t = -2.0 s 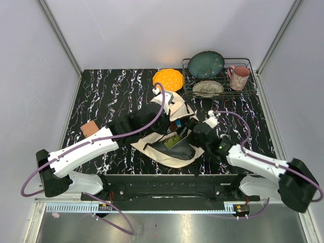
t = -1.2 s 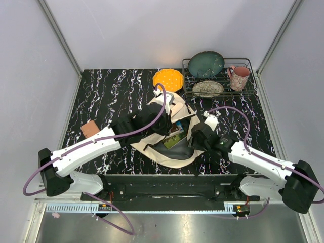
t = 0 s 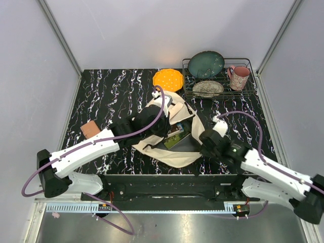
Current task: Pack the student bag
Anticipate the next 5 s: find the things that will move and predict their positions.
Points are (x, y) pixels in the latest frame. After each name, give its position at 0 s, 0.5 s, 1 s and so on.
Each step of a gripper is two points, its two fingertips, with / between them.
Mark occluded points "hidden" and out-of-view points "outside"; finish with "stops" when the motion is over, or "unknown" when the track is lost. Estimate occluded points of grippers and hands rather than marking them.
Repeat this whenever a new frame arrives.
robot's left gripper: (170, 127)/(170, 127) (168, 132)/(179, 137) (144, 130)/(160, 134) (133, 158)/(148, 153) (140, 162)/(153, 156) (147, 159)/(158, 152) (143, 149)/(154, 142) (143, 133)/(155, 127) (132, 128)/(147, 125) (127, 140)/(141, 136) (135, 152)/(146, 146)
robot's right gripper: (201, 148)/(201, 148) (207, 156)/(207, 156) (216, 144)/(223, 152) (208, 125)/(225, 132) (205, 115)/(221, 120) (196, 122)/(209, 127) (194, 137)/(200, 141) (180, 151)/(187, 154) (178, 146)/(189, 149) (196, 130)/(210, 136) (196, 116)/(208, 124)

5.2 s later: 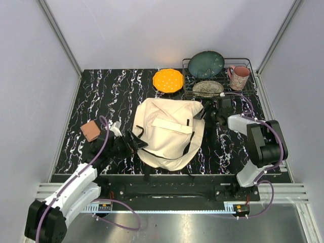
cream student backpack: (169, 133) (172, 133) (175, 133) (177, 133) (178, 134) (178, 135) (178, 135) (178, 136) (179, 136) (178, 134) (176, 130)
robot's left gripper: (137, 150)/(147, 144) (141, 136)/(151, 130) (118, 127)/(134, 122) (164, 130)/(181, 135) (183, 140)/(197, 147) (189, 146)/(201, 151) (190, 148)/(196, 150) (193, 150)/(193, 150) (191, 150)/(191, 150) (171, 149)/(171, 149) (156, 145)/(156, 145)
robot's right gripper: (195, 117)/(201, 122) (205, 133)/(205, 133) (209, 137)/(209, 137) (210, 138)/(210, 138) (210, 139)/(210, 139) (211, 139)/(211, 139) (212, 140)/(212, 140) (212, 140)/(212, 140) (212, 140)/(212, 140) (211, 139)/(211, 139) (206, 133)/(213, 142)

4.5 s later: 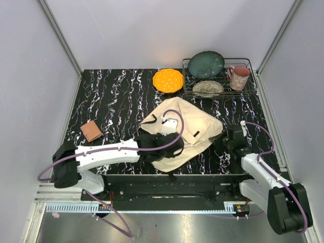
cream student backpack: (178, 134) (176, 130) (178, 130) (179, 131) (180, 129) (182, 130) (186, 130) (188, 130) (190, 131) (192, 133) (193, 133)
robot's left gripper: (170, 149)/(170, 149) (156, 145)/(156, 145) (170, 145)/(170, 145) (180, 147)/(180, 147) (183, 148)/(183, 148) (171, 148)/(171, 148) (150, 149)/(150, 149) (164, 150)/(164, 150) (185, 155)/(185, 155) (200, 158)/(200, 158) (188, 156)/(188, 156)
robot's right gripper: (211, 139)/(211, 139) (206, 133)/(213, 142) (203, 140)/(207, 149) (189, 146)/(193, 158) (185, 148)/(185, 149) (193, 151)/(193, 151) (195, 149)/(195, 149) (203, 133)/(210, 144) (206, 145)/(211, 157) (205, 151)/(207, 157) (209, 152)/(209, 152)

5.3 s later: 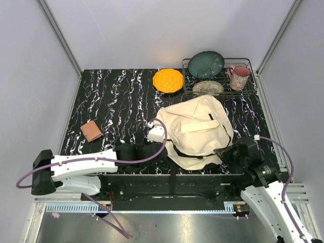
robot's left gripper: (159, 151)/(159, 151) (181, 149)/(197, 154) (188, 152)/(205, 157) (189, 147)/(197, 161) (196, 158)/(197, 162) (193, 154)/(199, 163) (195, 155)/(195, 155) (195, 154)/(195, 154) (190, 154)/(190, 154) (177, 153)/(177, 153) (180, 156)/(180, 156)
robot's right gripper: (215, 151)/(215, 151) (214, 151)/(214, 151) (214, 150)/(214, 150) (213, 149)/(213, 149) (213, 149)/(213, 149) (212, 148)/(212, 148) (212, 148)/(212, 148) (212, 147)/(212, 147) (213, 147)/(213, 147) (214, 147)/(214, 147) (211, 144)/(216, 155)

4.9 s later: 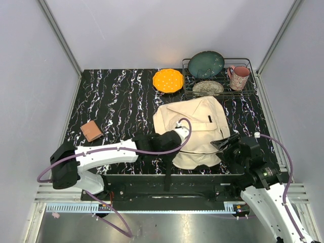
cream student backpack: (192, 132) (196, 133) (199, 133) (200, 135) (201, 136) (205, 136) (207, 135) (206, 135) (204, 135) stops
robot's left gripper: (175, 155)/(175, 155) (197, 160)/(197, 160) (201, 165)/(201, 165) (188, 158)/(188, 158) (185, 158)/(185, 158) (199, 160)/(199, 160) (206, 166)/(206, 166) (201, 167)/(201, 167) (194, 157)/(194, 157) (171, 152)/(171, 152) (174, 155)/(174, 155)
robot's right gripper: (212, 143)/(217, 153) (210, 152)/(213, 164) (211, 155)/(211, 156) (219, 156)/(219, 156) (219, 153)/(221, 158) (215, 154)/(218, 164) (218, 159)/(219, 162) (223, 163)/(223, 163) (221, 161)/(221, 161) (226, 161)/(226, 161) (211, 154)/(214, 164)

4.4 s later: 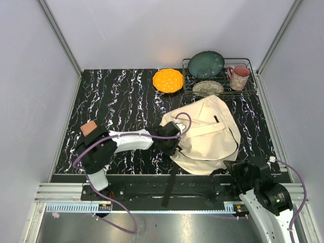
cream student backpack: (202, 135) (202, 135) (202, 135) (202, 135) (203, 136) (197, 132) (190, 136) stops
robot's left gripper: (174, 154)/(174, 154) (171, 155)/(171, 155) (185, 158)/(185, 158) (177, 154)/(177, 154) (175, 148)/(176, 148) (144, 128)/(161, 133) (141, 130)/(159, 134) (146, 126)/(163, 130) (181, 121)/(197, 128) (184, 122)/(200, 128) (189, 121)/(205, 127)
robot's right gripper: (225, 161)/(225, 161) (213, 154)/(215, 163) (208, 151)/(211, 161) (217, 157)/(217, 157) (212, 156)/(212, 156) (202, 152)/(202, 152) (177, 154)/(178, 156) (203, 137)/(210, 145) (223, 146)/(232, 155) (222, 134)/(236, 145) (217, 138)/(226, 150)

